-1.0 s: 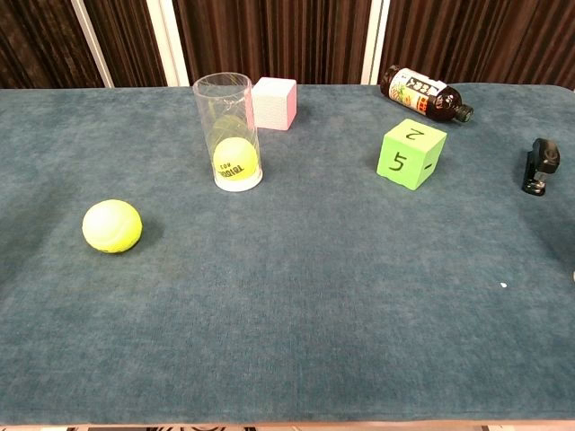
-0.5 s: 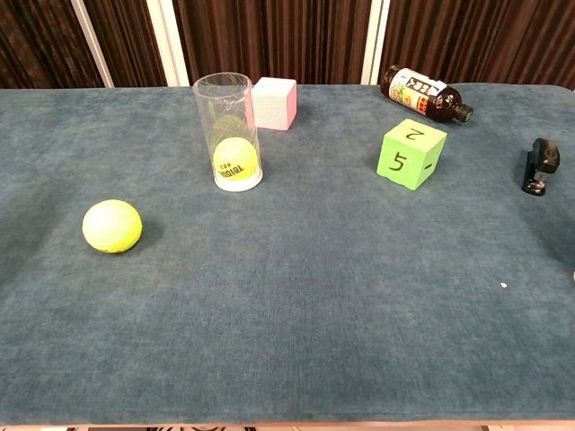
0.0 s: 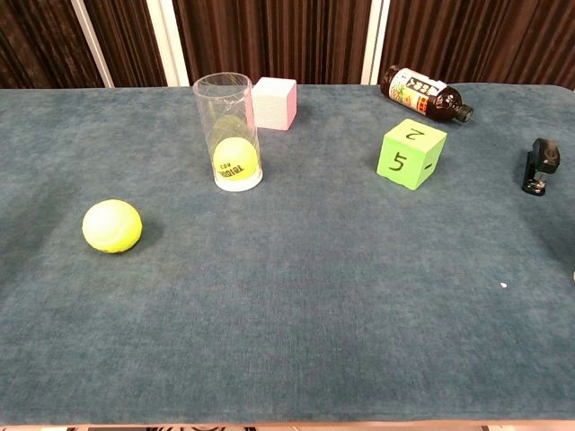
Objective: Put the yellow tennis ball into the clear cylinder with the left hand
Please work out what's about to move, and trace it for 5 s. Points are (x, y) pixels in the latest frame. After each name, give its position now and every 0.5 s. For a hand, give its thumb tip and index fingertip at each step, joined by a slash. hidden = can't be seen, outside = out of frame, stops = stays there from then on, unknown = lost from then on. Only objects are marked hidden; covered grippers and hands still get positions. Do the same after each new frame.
yellow tennis ball: (112, 226) (112, 226) (112, 226) (112, 226) (106, 229) (100, 197) (139, 94) (201, 44) (225, 41) (229, 101) (230, 119)
left robot hand: outside outside (63, 237)/(127, 154) (94, 264)/(157, 189) (104, 265)/(149, 219) (110, 229)/(138, 194) (155, 130)/(176, 95) (215, 82)/(234, 47) (237, 77)/(255, 41) (228, 90)/(251, 42) (206, 69)/(222, 9)

